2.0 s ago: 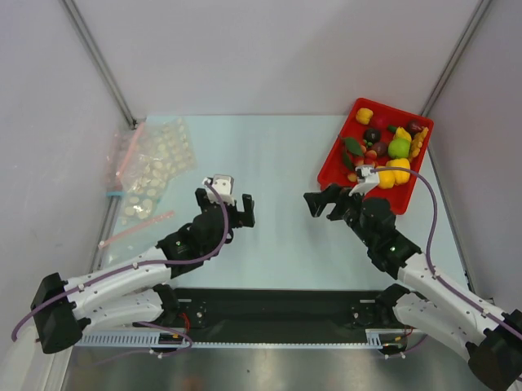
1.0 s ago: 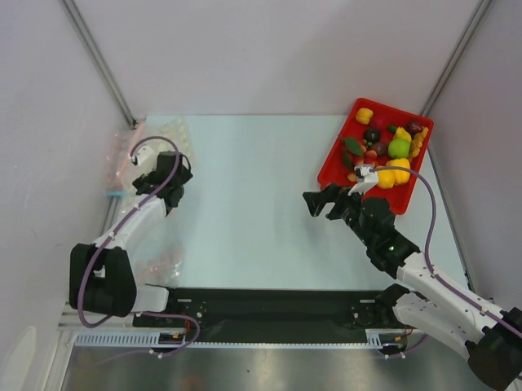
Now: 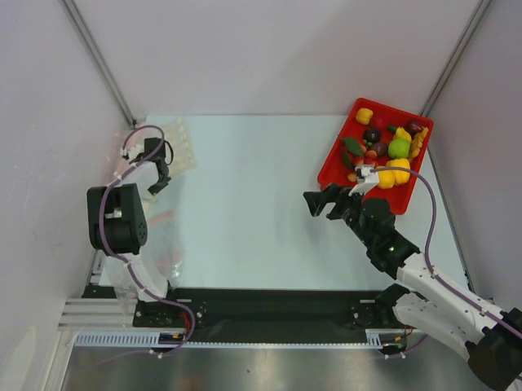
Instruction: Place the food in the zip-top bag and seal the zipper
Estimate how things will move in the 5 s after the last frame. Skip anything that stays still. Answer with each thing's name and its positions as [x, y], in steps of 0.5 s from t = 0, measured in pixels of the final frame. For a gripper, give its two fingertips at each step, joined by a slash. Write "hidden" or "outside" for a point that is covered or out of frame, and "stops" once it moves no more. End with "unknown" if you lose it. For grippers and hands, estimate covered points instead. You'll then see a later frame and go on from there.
clear zip-top bag with white dots: [145, 187] [147, 183] [149, 180] [162, 178] [215, 175] [257, 196] [273, 204] [277, 212] [276, 215] [274, 211] [290, 202]
robot's left gripper: [156, 191]/[156, 191] [136, 170]/[157, 153] [143, 171]/[161, 161] [166, 160]/[166, 160] [232, 158]/[232, 158] [262, 184]/[262, 184] [264, 191]/[264, 191] [274, 204]/[274, 204] [258, 191]/[258, 191] [233, 185]/[250, 184] [249, 188]/[275, 196]
robot's right gripper: [305, 193]/[328, 191] [302, 185]/[325, 185] [293, 202]/[313, 197] [297, 197]/[319, 193] [296, 198]/[319, 195] [293, 209]/[314, 201] [297, 220]/[311, 201] [299, 223]/[313, 202] [297, 217]/[297, 217] [302, 194]/[302, 194] [320, 197]/[320, 197]

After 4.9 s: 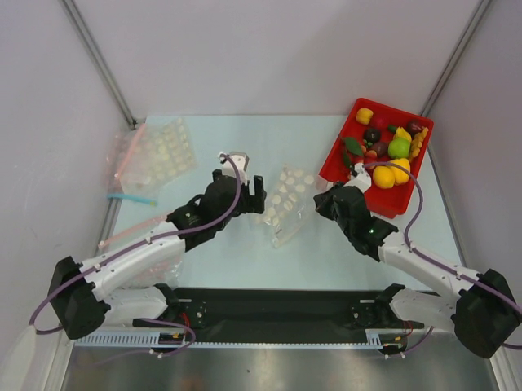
robot's left gripper: [240, 189]/[265, 193] [276, 200]/[295, 218] [298, 212]/[307, 224] [302, 215]/[308, 224] [305, 221]/[305, 221] [293, 208]/[293, 208] [296, 212]/[296, 212] [291, 206]/[291, 206] [294, 209]/[294, 209] [288, 205]/[297, 213] [283, 201]/[298, 213]
robot's right gripper: [317, 197]/[317, 197] [323, 198]/[323, 198] [322, 199]/[322, 199] [322, 199]/[322, 199] [322, 199]/[322, 199] [314, 191]/[332, 202] [300, 200]/[316, 199] [300, 203]/[310, 200] [297, 207]/[304, 205] [300, 203]/[300, 203] [301, 202]/[301, 202]

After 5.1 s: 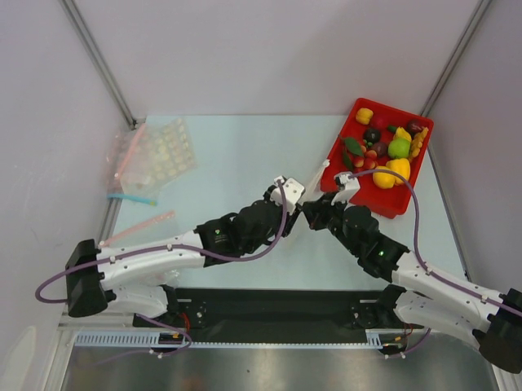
clear zip-top bag with white dots: [292, 205] [295, 206] [295, 204] [287, 194] [284, 191] [284, 191] [279, 187] stops
robot's left gripper: [287, 202]/[298, 211] [293, 207]/[304, 215] [293, 207]/[293, 207] [267, 190]/[267, 190] [259, 189]/[259, 189] [281, 202]/[281, 202] [254, 186]/[254, 186] [257, 191]/[257, 191] [269, 199]/[269, 199] [267, 197]/[267, 197] [266, 194]/[266, 194]
robot's right gripper: [301, 203]/[301, 203] [303, 202]/[303, 202] [304, 202]/[304, 202] [308, 201]/[308, 201] [299, 203]/[312, 204] [299, 204]/[312, 206] [307, 202]/[319, 205] [300, 199]/[318, 202] [309, 193]/[328, 195] [335, 158]/[357, 163] [335, 136]/[362, 137]

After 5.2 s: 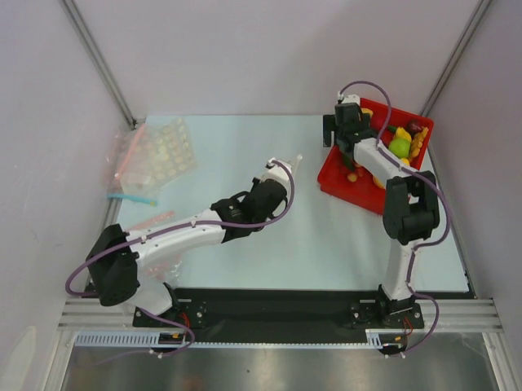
red tray of toy food: [376, 155] [385, 156] [391, 156] [391, 156] [385, 154] [364, 152] [358, 152] stops
red lychee bunch with green leaves: [358, 159] [364, 164] [365, 166] [363, 165] [359, 167] [341, 167] [336, 167] stops
robot's right gripper: [333, 139]/[359, 138] [346, 156]/[362, 154] [338, 152]/[355, 151] [340, 152]/[358, 152] [344, 156]/[348, 156] [303, 154]/[324, 151] [322, 144]/[342, 141] [327, 156]/[347, 149] [327, 154]/[340, 150] [341, 154]/[341, 154] [341, 146]/[341, 146]

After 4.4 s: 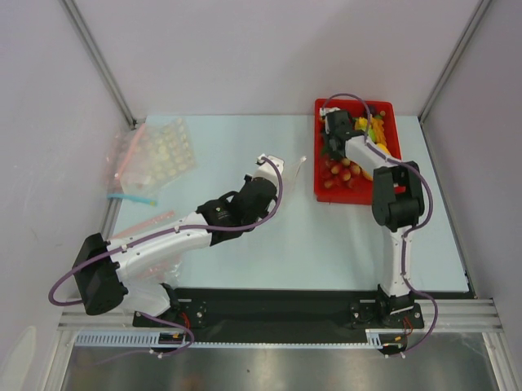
clear zip-top bag with white dots: [277, 188] [278, 190] [279, 193] [279, 199] [281, 203] [282, 205] [280, 206] [278, 207] [278, 207] [277, 208] [276, 213]
red lychee bunch with green leaves: [339, 167] [335, 168] [335, 180] [328, 190] [320, 196] [314, 202] [308, 204] [304, 206] [302, 208] [301, 210] [299, 212]
robot's left gripper: [262, 190]/[262, 190] [263, 191]/[263, 191] [267, 195]/[267, 195] [280, 203]/[280, 203] [287, 204]/[287, 204] [290, 206]/[290, 206] [282, 203]/[282, 203] [280, 202]/[280, 202] [279, 201]/[279, 201] [280, 202]/[280, 202] [284, 205]/[284, 205]
robot's right gripper: [338, 154]/[338, 154] [344, 143]/[344, 143] [344, 162]/[344, 162] [337, 175]/[337, 175] [328, 179]/[328, 179] [319, 186]/[319, 186] [319, 187]/[319, 187] [311, 192]/[311, 192] [311, 193]/[311, 193] [308, 195]/[308, 195] [303, 195]/[303, 195]

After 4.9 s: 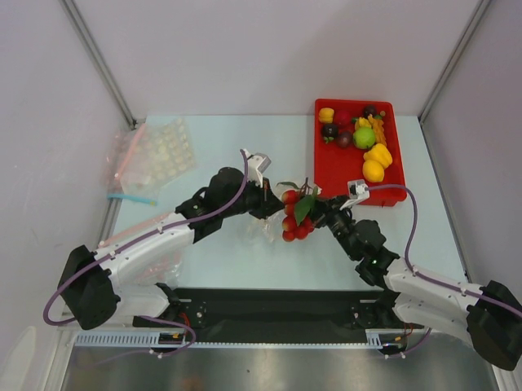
clear zip-top bag with white dots: [276, 212] [277, 215] [279, 219] [281, 224] [278, 228] [276, 234] [267, 242] [259, 247] [256, 248] [255, 248] [257, 244]
red lychee bunch with green leaves: [299, 212] [303, 211] [307, 210] [310, 210] [301, 211] [297, 215] [288, 222] [279, 225] [272, 227] [268, 227] [268, 224]
robot's left gripper: [284, 205]/[284, 205] [289, 209]/[289, 209] [302, 217]/[302, 217] [306, 219]/[306, 219] [303, 217]/[303, 217] [309, 220]/[309, 220] [302, 216]/[302, 216] [294, 207]/[294, 207] [284, 204]/[284, 204] [272, 202]/[272, 202] [273, 204]/[273, 204]
robot's right gripper: [303, 195]/[303, 195] [303, 194]/[303, 194] [315, 193]/[315, 193] [322, 193]/[322, 193] [305, 195]/[305, 195] [315, 190]/[315, 190] [289, 204]/[289, 204] [284, 202]/[284, 202] [272, 212]/[272, 212] [267, 206]/[267, 206] [282, 206]/[282, 206]

